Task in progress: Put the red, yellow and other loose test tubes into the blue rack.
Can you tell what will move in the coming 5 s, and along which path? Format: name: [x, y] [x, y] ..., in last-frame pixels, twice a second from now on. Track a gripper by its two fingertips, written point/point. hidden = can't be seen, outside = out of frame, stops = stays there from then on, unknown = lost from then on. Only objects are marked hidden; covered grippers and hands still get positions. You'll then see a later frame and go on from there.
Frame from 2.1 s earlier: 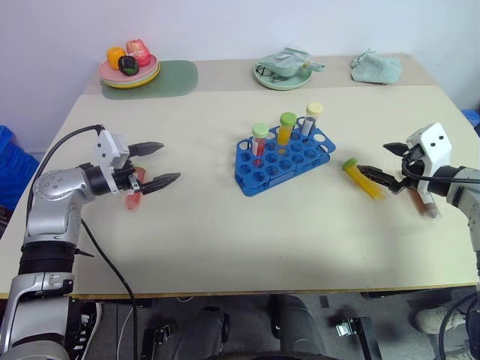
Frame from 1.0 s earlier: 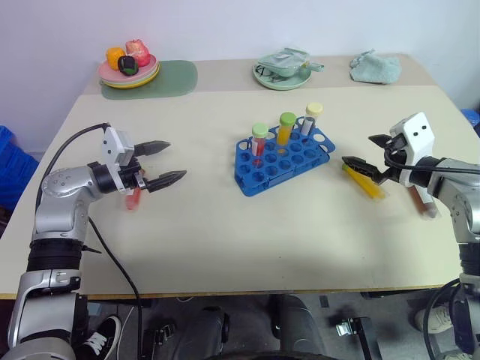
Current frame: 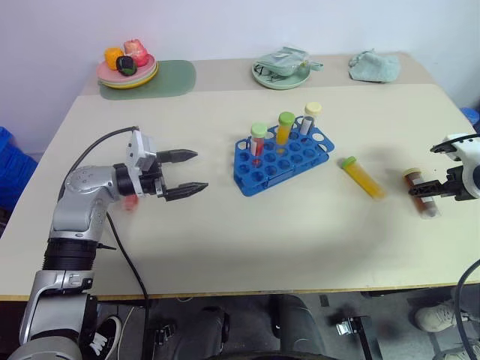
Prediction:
brown test tube with cream cap: [421, 193] [420, 193] [421, 193] [417, 186] [408, 150] [389, 116] [341, 116] [324, 124] [317, 124] [319, 124] [321, 128]
left gripper: [198, 154]/[209, 184] [202, 160]/[210, 192] [202, 166]/[209, 197] [201, 163]/[209, 195] [199, 158]/[209, 189] [192, 148]/[205, 177] [195, 149]/[208, 178] [196, 151]/[209, 180] stops
right gripper: [439, 182]/[408, 192] [436, 180]/[405, 190] [426, 181]/[395, 194] [417, 176]/[404, 187] [412, 145]/[396, 150] [396, 111]/[376, 113] [350, 112]/[331, 113] [331, 119]/[314, 121] [325, 119]/[308, 121] [327, 119]/[310, 121] [329, 123]/[312, 124]

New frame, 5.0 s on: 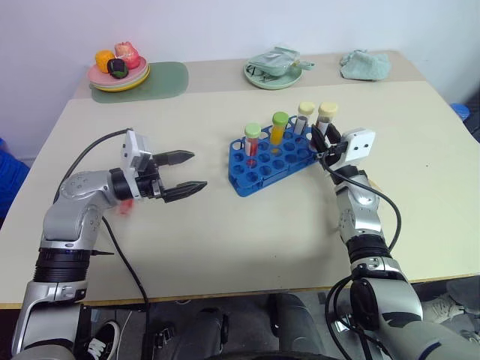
brown test tube with cream cap: [321, 128] [319, 139] [319, 139] [325, 140] [326, 140] [326, 140] [326, 140] [326, 140] [327, 140] [325, 140] [323, 139]
yellow test tube with green cap: [358, 176] [356, 175] [358, 176] [362, 178] [364, 178] [364, 178] [353, 176] [339, 173] [324, 155] [314, 147] [304, 139]
left gripper: [195, 155]/[208, 182] [194, 155]/[207, 182] [194, 155]/[207, 184] [201, 155]/[212, 184] [200, 159]/[212, 189] [201, 164]/[212, 194] [202, 163]/[213, 194] [203, 162]/[214, 193] stops
right gripper: [329, 123]/[312, 124] [334, 123]/[301, 130] [353, 123]/[323, 137] [371, 139]/[348, 163] [373, 164]/[352, 179] [373, 174]/[352, 189] [362, 171]/[343, 186] [346, 169]/[331, 183] [330, 152]/[317, 166] [321, 146]/[305, 156] [311, 139]/[294, 145]

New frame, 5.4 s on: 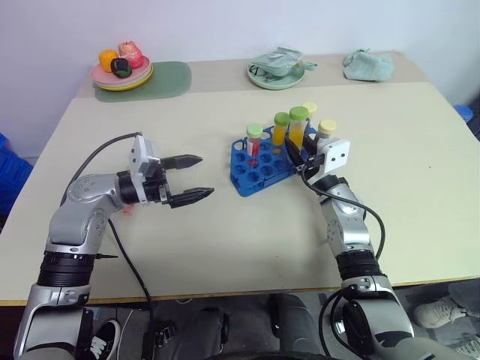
yellow test tube with green cap: [295, 133] [296, 134] [291, 135] [293, 139] [293, 148] [298, 151] stops
left gripper: [203, 159]/[215, 189] [203, 160]/[215, 191] [203, 160]/[215, 190] [204, 159]/[216, 190] [203, 160]/[215, 190] [182, 155]/[200, 182] [135, 154]/[157, 161] [115, 163]/[143, 166] [107, 174]/[137, 178] [118, 183]/[146, 189] [121, 193]/[153, 193]
right gripper: [304, 134]/[285, 137] [303, 134]/[285, 138] [298, 136]/[280, 139] [302, 139]/[283, 144] [317, 142]/[289, 158] [339, 161]/[324, 193] [333, 162]/[326, 198] [323, 159]/[316, 194] [320, 160]/[312, 193] [318, 160]/[308, 193] [317, 159]/[307, 191]

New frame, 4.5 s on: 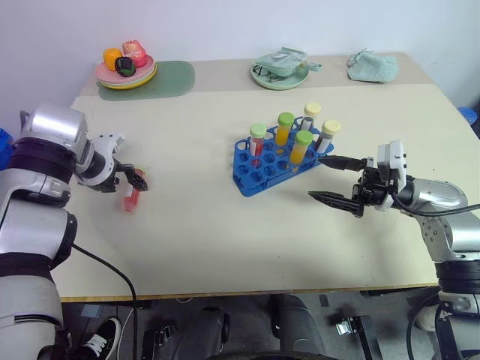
red test tube with light green cap: [133, 187] [133, 187] [137, 183] [134, 172] [159, 129] [222, 132] [267, 139] [278, 151] [282, 154] [281, 156] [285, 156]
left gripper: [118, 183]/[146, 189] [121, 193]/[153, 193] [129, 191]/[144, 191] [127, 181]/[141, 179] [154, 138]/[167, 139] [218, 135]/[228, 144] [262, 140]/[273, 151] [270, 151]/[280, 163] [274, 153]/[284, 166] [274, 155]/[283, 168] [278, 155]/[288, 168]
right gripper: [318, 160]/[308, 193] [317, 159]/[307, 191] [317, 160]/[307, 192] [317, 161]/[307, 193] [324, 164]/[312, 196] [340, 165]/[325, 193] [345, 168]/[328, 196] [345, 173]/[328, 200] [346, 177]/[329, 204] stops

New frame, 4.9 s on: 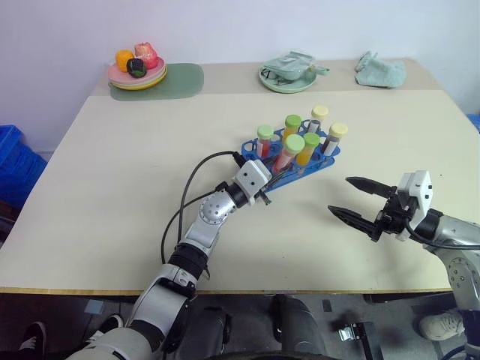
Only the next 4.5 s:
red test tube with light green cap: [286, 156] [283, 156] [282, 155] [279, 155] [283, 156] [282, 156] [281, 159] [281, 165] stops
left gripper: [278, 155]/[289, 168] [276, 155]/[287, 167] [274, 156]/[285, 167] [271, 157]/[282, 167] [275, 157]/[287, 167] [275, 157]/[287, 167] [271, 157]/[285, 170] [256, 151]/[281, 175] [211, 141]/[235, 166] [175, 165]/[186, 200]
right gripper: [345, 178]/[328, 206] [345, 178]/[327, 206] [345, 177]/[327, 205] [345, 176]/[327, 204] [345, 176]/[327, 204] [346, 174]/[327, 202] [345, 173]/[327, 201] [344, 173]/[326, 200] [347, 169]/[330, 197] [373, 179]/[359, 211]

